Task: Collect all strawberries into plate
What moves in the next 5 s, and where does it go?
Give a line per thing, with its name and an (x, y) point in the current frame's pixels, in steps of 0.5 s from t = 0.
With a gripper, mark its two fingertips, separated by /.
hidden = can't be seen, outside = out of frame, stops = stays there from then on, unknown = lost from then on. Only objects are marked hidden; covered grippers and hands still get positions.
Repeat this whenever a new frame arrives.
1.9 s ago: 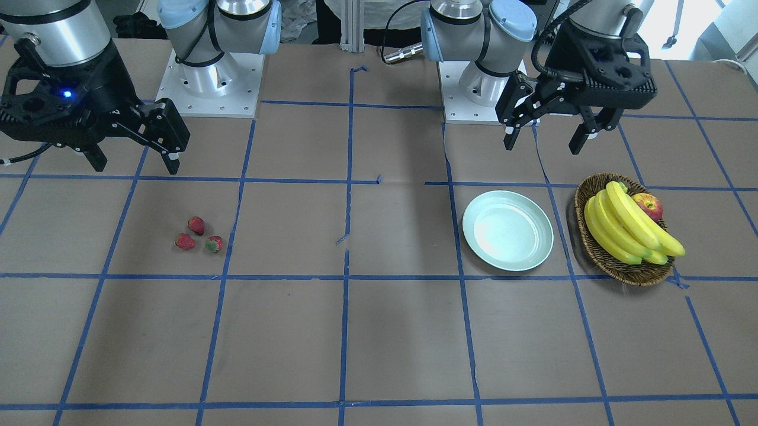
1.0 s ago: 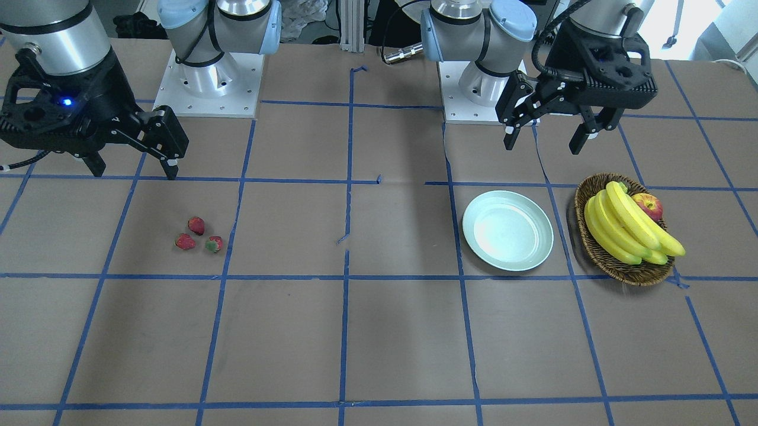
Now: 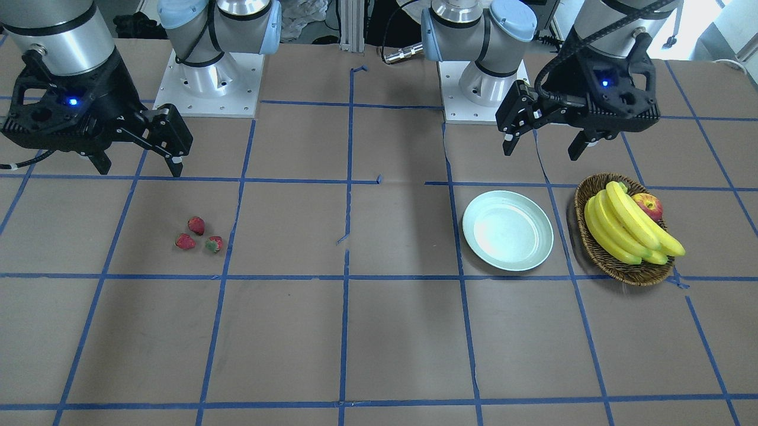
red strawberry with green top: (214, 244) (214, 244) (214, 244) (214, 244) (214, 244) hidden hidden hidden hidden (290, 245) (356, 219)
robot's left gripper: (569, 154)/(509, 151) (561, 156)/(503, 153) (556, 163)/(500, 160) stops
robot's right gripper: (176, 172)/(110, 170) (180, 173)/(115, 171) (183, 173)/(119, 170) (206, 194)/(150, 193) (235, 223)/(190, 223) (245, 233)/(203, 234) (244, 237)/(202, 239) (239, 239)/(210, 241) (230, 247)/(216, 248) (303, 239)/(289, 239) (376, 206)/(363, 206)

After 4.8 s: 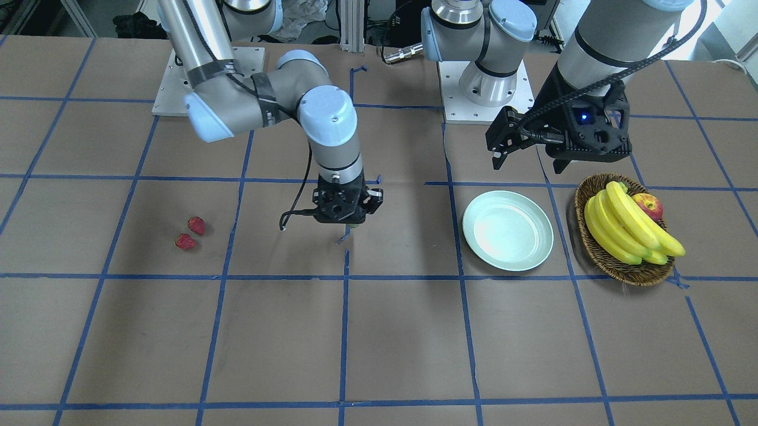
red strawberry with green top: (352, 222) (363, 215) (369, 209) (367, 209) (366, 209) (366, 209) (366, 209) (366, 209) (366, 209) (366, 209) hidden
red strawberry: (185, 241) (185, 241) (185, 241) (185, 241) (185, 241) (185, 241) (185, 241) (186, 242) (192, 247) (198, 252) hidden
robot's right gripper: (358, 218)/(344, 218) (383, 201)/(370, 201) (381, 207)/(348, 208) (312, 224)/(269, 225) (238, 227)/(195, 227) (212, 227)/(170, 227) (216, 233)/(175, 234) (212, 237)/(177, 238) (201, 241)/(181, 242) (199, 252)/(180, 251) (274, 246)/(256, 244)

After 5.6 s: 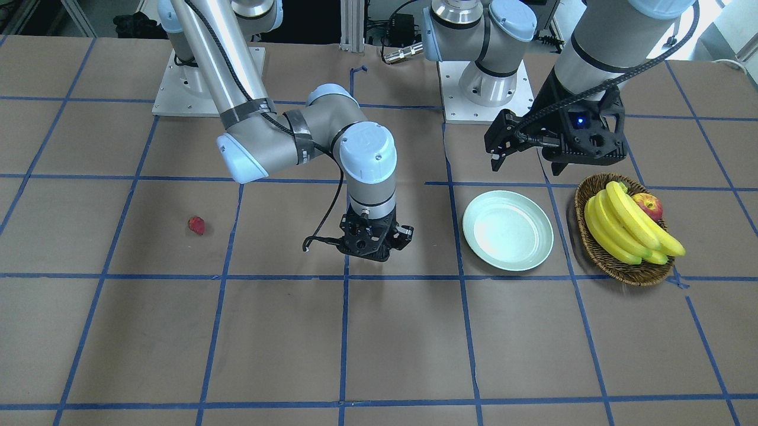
red strawberry: (197, 225) (197, 225) (197, 225) (197, 225) (197, 225) (197, 225) (208, 228) (251, 241) (349, 245) hidden hidden
robot's right gripper: (384, 250)/(367, 246) (399, 238)/(376, 234) (377, 241)/(336, 235) (272, 228)/(229, 228) (217, 218)/(176, 222) (217, 217)/(180, 222) (207, 223)/(193, 225) (254, 238)/(239, 238) (358, 241)/(344, 240) (380, 252)/(363, 249) (359, 241)/(317, 240)

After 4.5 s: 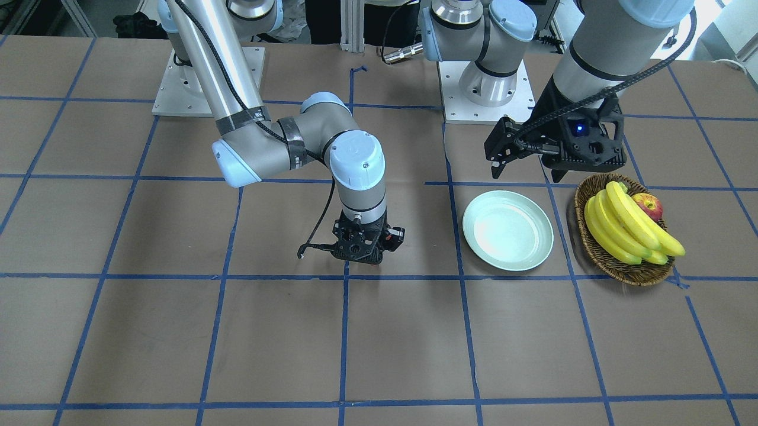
robot's left gripper: (552, 177)/(497, 174) (552, 177)/(497, 174) (553, 177)/(498, 174) (553, 177)/(497, 175) (550, 178)/(495, 175) (529, 185)/(473, 182) (463, 218)/(413, 218) (422, 234)/(382, 235) (412, 238)/(377, 239) (404, 241)/(385, 241) (435, 245)/(419, 244)
robot's right gripper: (380, 252)/(363, 249) (356, 240)/(314, 239) (236, 217)/(187, 220) (170, 177)/(110, 179) (161, 141)/(92, 139) (174, 154)/(108, 149) (187, 154)/(122, 150) (203, 152)/(140, 150) stops

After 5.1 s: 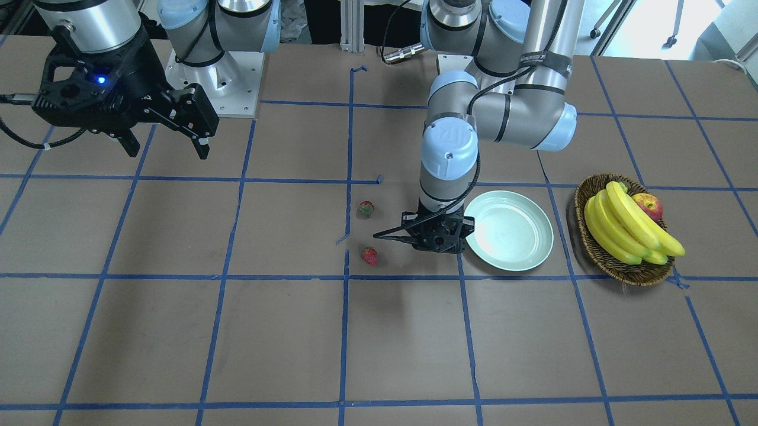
robot's left gripper: (443, 244)/(428, 243) (505, 230)/(489, 229) (502, 226)/(471, 227) (448, 244)/(409, 249) (398, 263)/(362, 270) (382, 265)/(358, 269) (374, 265)/(367, 266) (402, 260)/(395, 261) (470, 248)/(463, 248) (499, 234)/(489, 234) (461, 230)/(423, 232)

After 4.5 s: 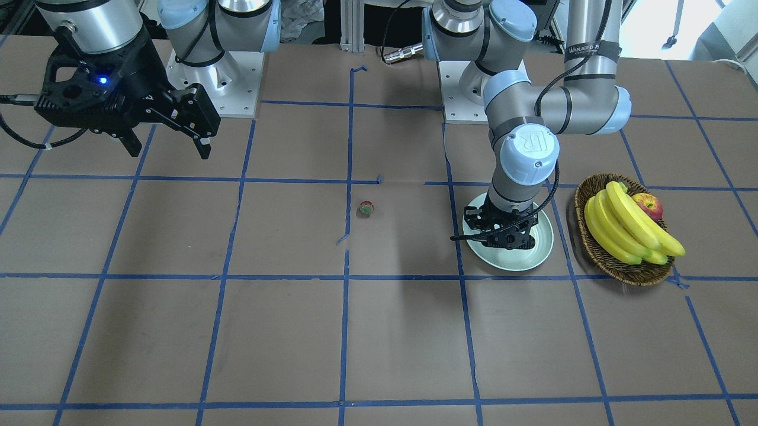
robot's left gripper: (499, 234)/(488, 233) (459, 230)/(420, 232) (385, 211)/(351, 214) (378, 209)/(350, 212) (377, 208)/(355, 210) (387, 217)/(373, 217) (467, 229)/(453, 228) (514, 219)/(499, 218) (538, 221)/(494, 217) (558, 207)/(499, 202) (529, 182)/(465, 180)

